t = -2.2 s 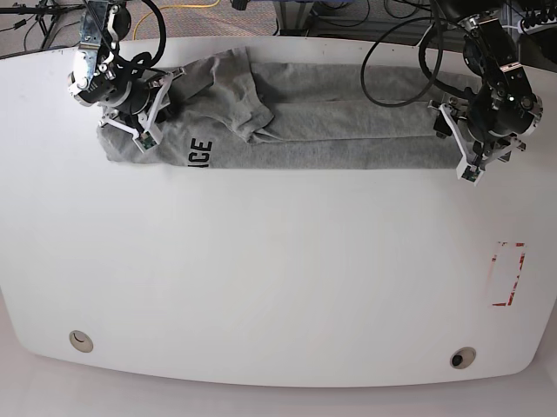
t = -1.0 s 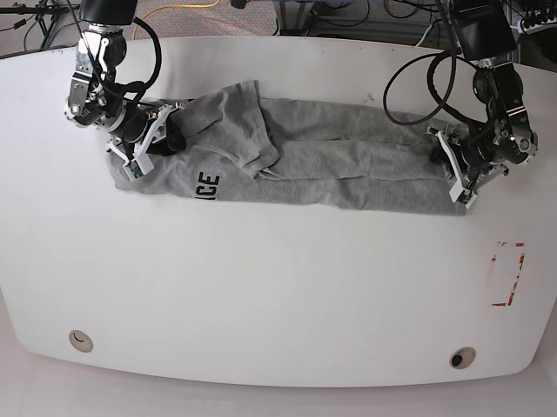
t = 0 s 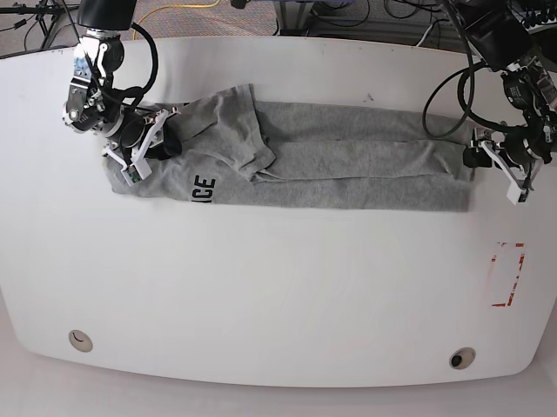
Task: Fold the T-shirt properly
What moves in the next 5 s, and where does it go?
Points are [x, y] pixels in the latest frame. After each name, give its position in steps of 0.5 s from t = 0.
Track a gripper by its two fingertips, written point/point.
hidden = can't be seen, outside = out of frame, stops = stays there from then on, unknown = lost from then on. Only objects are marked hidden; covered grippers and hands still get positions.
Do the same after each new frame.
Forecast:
grey T-shirt: [287, 155] [287, 155] [279, 155] [259, 155] [245, 155] [241, 155] [237, 155] [236, 154] [238, 153] [234, 149] [232, 143]
robot's left gripper: [494, 173]/[467, 171] [473, 173]/[448, 171] [432, 168]/[430, 167] [412, 172]/[409, 170] [330, 168]/[327, 165] [302, 168]/[300, 165] [303, 177]/[289, 163] [252, 174]/[235, 146] [309, 207]/[288, 184] [330, 198]/[311, 178] [405, 212]/[378, 193]
robot's right gripper: [175, 149]/[167, 152] [175, 149]/[167, 152] [175, 149]/[167, 152] [175, 149]/[167, 152] [175, 149]/[167, 152] [176, 149]/[167, 152] [175, 149]/[167, 153] [177, 149]/[169, 152] [179, 150]/[170, 153] [176, 141]/[166, 146] [210, 167]/[166, 189]

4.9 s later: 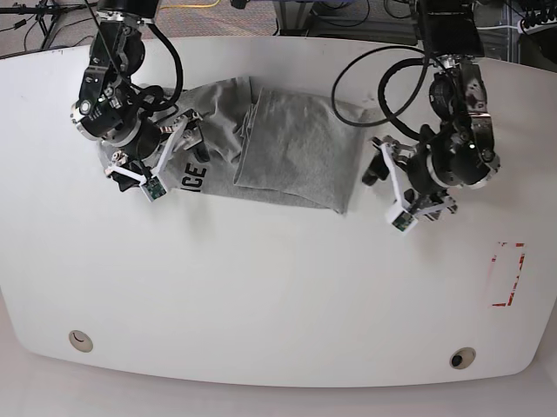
grey T-shirt: [232, 143] [232, 142] [232, 142] [231, 143] [229, 144] [219, 154] [216, 156] [221, 157] [226, 157] [230, 157] [236, 160]
robot's left gripper: [387, 209]/[361, 188] [444, 214]/[417, 197] [452, 203]/[425, 187] [450, 199]/[423, 182] [450, 199]/[423, 182] [449, 194]/[422, 177] [449, 194]/[422, 177] [410, 195]/[384, 175] [327, 207]/[313, 197] [298, 185]/[296, 184] [309, 187]/[308, 186]
robot's right gripper: [202, 163]/[163, 183] [242, 174]/[199, 191] [266, 166]/[229, 180] [257, 173]/[239, 180] [247, 182]/[246, 183] [237, 201]/[236, 201] [233, 205]/[231, 206] [229, 202]/[191, 216] [181, 195]/[140, 204] [122, 180]/[87, 180] [98, 161]/[68, 153]

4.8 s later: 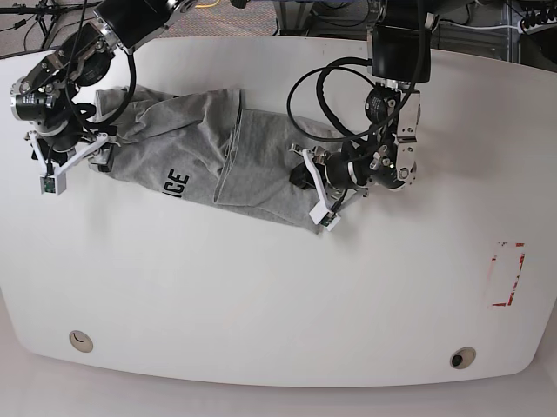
grey T-shirt: [230, 158] [246, 162] [255, 164] [258, 164] [255, 163] [250, 171] [257, 168] [265, 166] [270, 163] [270, 161] [296, 166]
robot's left gripper: [301, 187]/[300, 186] [323, 190]/[322, 189] [332, 192]/[331, 191] [333, 192]/[331, 191] [331, 191]/[330, 191] [313, 192]/[311, 191] [282, 180]/[280, 179] [275, 178]/[273, 178] [274, 178]/[273, 178] [277, 181]/[262, 177] [315, 190]/[296, 186]
robot's right gripper: [104, 170]/[71, 165] [116, 148]/[87, 132] [122, 159]/[100, 141] [163, 164]/[137, 152] [139, 151]/[137, 150] [153, 177]/[150, 178] [206, 192]/[203, 194] [242, 196]/[239, 198] [263, 189]/[253, 196] [270, 184]/[240, 203] [257, 185]/[227, 204]

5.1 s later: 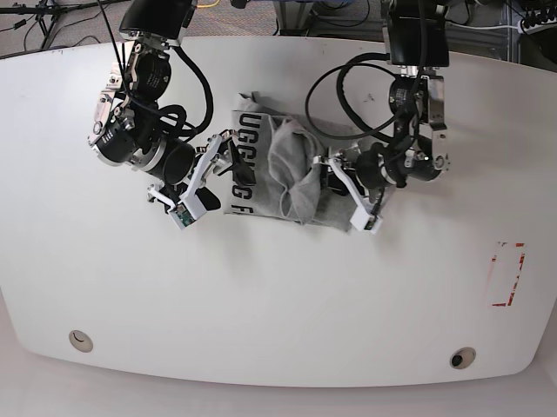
grey T-shirt: [303, 167] [305, 167] [307, 167] [309, 166] [310, 166] [312, 165] [317, 172] [329, 181] [339, 184] [332, 186] [333, 191]
robot's left gripper: [331, 197]/[312, 192] [412, 217]/[395, 208] [502, 204]/[484, 199] [510, 181]/[493, 176] [510, 176]/[493, 171] [509, 175]/[492, 171] [478, 171]/[461, 164] [458, 157]/[441, 150] [419, 178]/[401, 172] [407, 191]/[390, 186] [396, 189]/[379, 183]
robot's right gripper: [252, 187]/[222, 206] [262, 196]/[231, 218] [308, 203]/[281, 228] [339, 212]/[314, 234] [352, 200]/[339, 214] [340, 214]/[338, 216] [347, 228]/[345, 230] [379, 243]/[378, 245] [379, 236]/[378, 238] [380, 235]/[378, 237] [394, 244]/[393, 246]

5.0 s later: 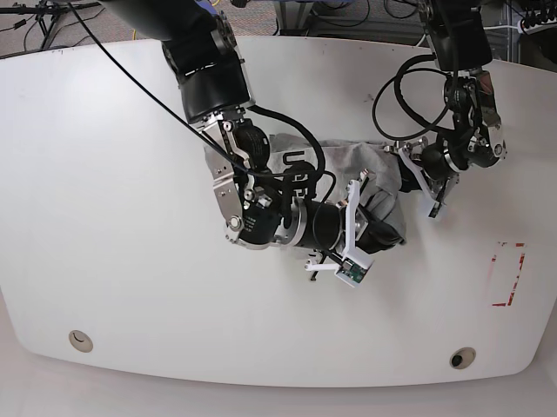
robot's left gripper: [396, 189]/[379, 183] [396, 186]/[380, 180] [397, 185]/[381, 179] [440, 201]/[422, 193] [525, 207]/[506, 203] [533, 199]/[514, 195] [531, 197]/[512, 193] [530, 191]/[510, 187] [528, 187]/[509, 183] stops
robot's right gripper: [394, 244]/[393, 246] [396, 234]/[389, 243] [402, 239]/[378, 262] [396, 228]/[371, 259] [369, 180]/[357, 193] [403, 129]/[394, 144] [391, 180]/[380, 197] [389, 180]/[378, 192] [399, 157]/[388, 170] [398, 195]/[387, 212] [392, 233]/[380, 246]

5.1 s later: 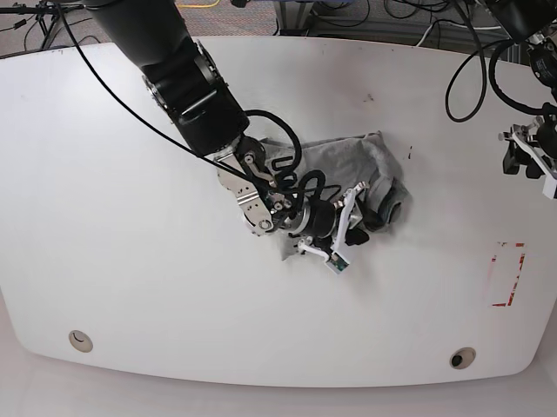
grey T-shirt: [331, 192] [334, 187] [334, 187] [334, 187] [330, 187] [319, 186] [317, 190] [320, 199] stops
robot's left gripper: [527, 183]/[508, 179] [517, 183]/[498, 178] [461, 196]/[441, 186] [350, 191]/[333, 173] [339, 174]/[322, 158] [353, 187]/[336, 175] [356, 216]/[340, 205] [358, 230]/[342, 217] [365, 244]/[345, 228] [326, 253]/[294, 240] [327, 224]/[297, 218]
robot's right gripper: [383, 231]/[370, 242] [387, 213]/[375, 225] [355, 245]/[342, 259] [316, 251]/[303, 262] [321, 242]/[308, 251] [281, 213]/[268, 221] [270, 168]/[257, 176] [287, 167]/[273, 179] [267, 200]/[251, 213] [227, 213]/[210, 224] [212, 212]/[194, 222]

